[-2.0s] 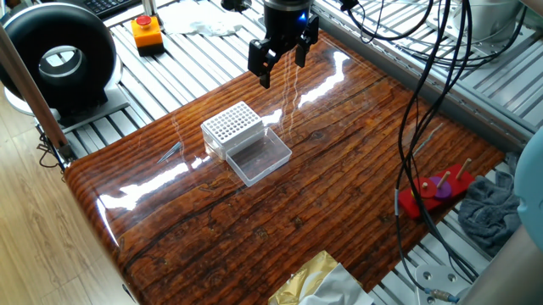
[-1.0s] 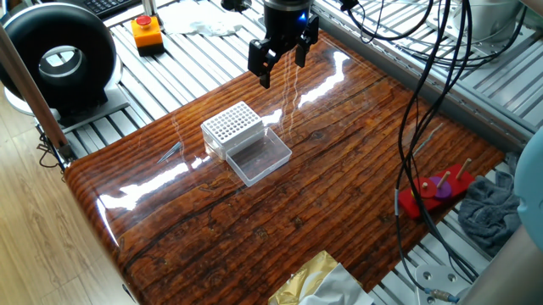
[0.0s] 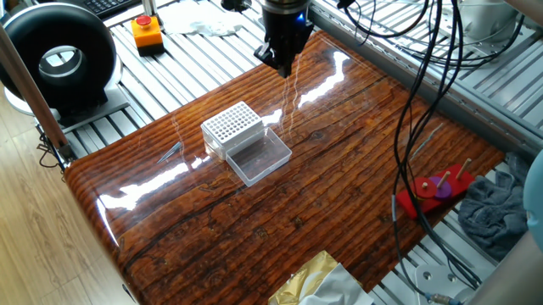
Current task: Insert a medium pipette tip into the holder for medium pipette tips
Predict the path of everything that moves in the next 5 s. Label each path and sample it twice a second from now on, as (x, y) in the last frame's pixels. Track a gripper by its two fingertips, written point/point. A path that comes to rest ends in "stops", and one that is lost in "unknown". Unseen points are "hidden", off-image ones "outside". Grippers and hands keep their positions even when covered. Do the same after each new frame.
gripper: (285, 74)/(285, 73) (283, 74)/(283, 74) (274, 79)/(274, 79) (261, 84)/(261, 84) (247, 94)/(247, 94) (243, 108)/(243, 108) (253, 119)/(253, 118) stops

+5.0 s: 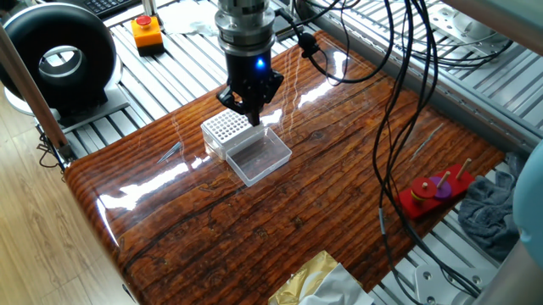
gripper: (254, 122)/(255, 122) (255, 120)/(255, 119) (249, 116)/(250, 115) (239, 108)/(240, 108) (238, 109)/(239, 109) (223, 111)/(224, 110) (196, 113)/(197, 113) (179, 118)/(179, 117) (176, 115)/(176, 115) (178, 111)/(178, 111) (181, 109)/(181, 108)

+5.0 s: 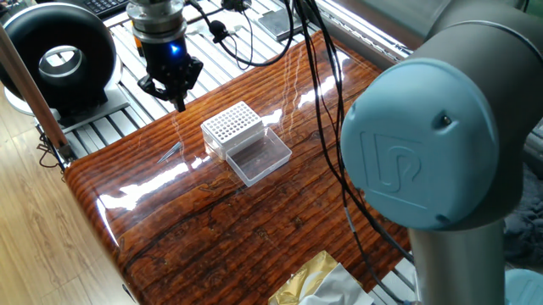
gripper: (181, 108)/(182, 108) (177, 104)/(178, 104) (177, 101)/(177, 101) (168, 97)/(168, 96) (161, 94)/(161, 94) (160, 87)/(160, 87) (149, 79)/(149, 79) (149, 94)/(149, 93) (150, 106)/(150, 106) (153, 111)/(153, 111) (151, 117)/(151, 116)

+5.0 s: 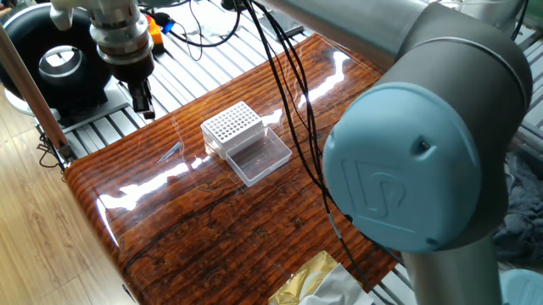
gripper: (152, 116)/(152, 116) (151, 118)/(151, 116) (151, 121)/(151, 121) (157, 125)/(157, 124) (160, 118)/(159, 116) (160, 130)/(160, 130) (166, 141)/(166, 141) (170, 144)/(169, 143) (171, 142)/(171, 142) (172, 137)/(171, 136) (172, 135)/(170, 132)

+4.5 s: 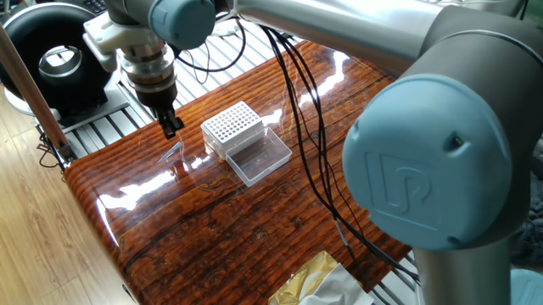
gripper: (172, 137)/(171, 137) (172, 135)/(170, 132) (174, 138)/(169, 131) (176, 138)/(170, 130) (174, 138)/(167, 130) (173, 139)/(166, 130) (175, 142)/(166, 132) (178, 146)/(170, 135) stops

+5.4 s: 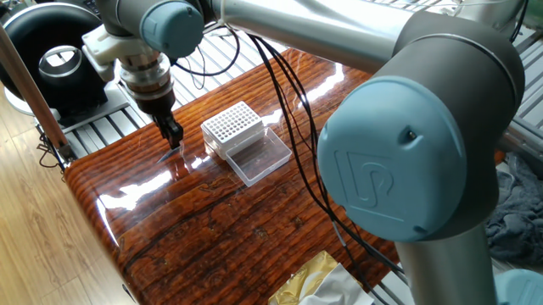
gripper: (177, 146)/(169, 135) (176, 148)/(168, 137) (177, 149)/(168, 138) (177, 151)/(169, 139) (176, 153)/(168, 142) (177, 154)/(168, 143) (177, 154)/(169, 143) (177, 153)/(171, 144) (176, 153)/(171, 145) (177, 152)/(173, 146) (177, 148)/(176, 146)

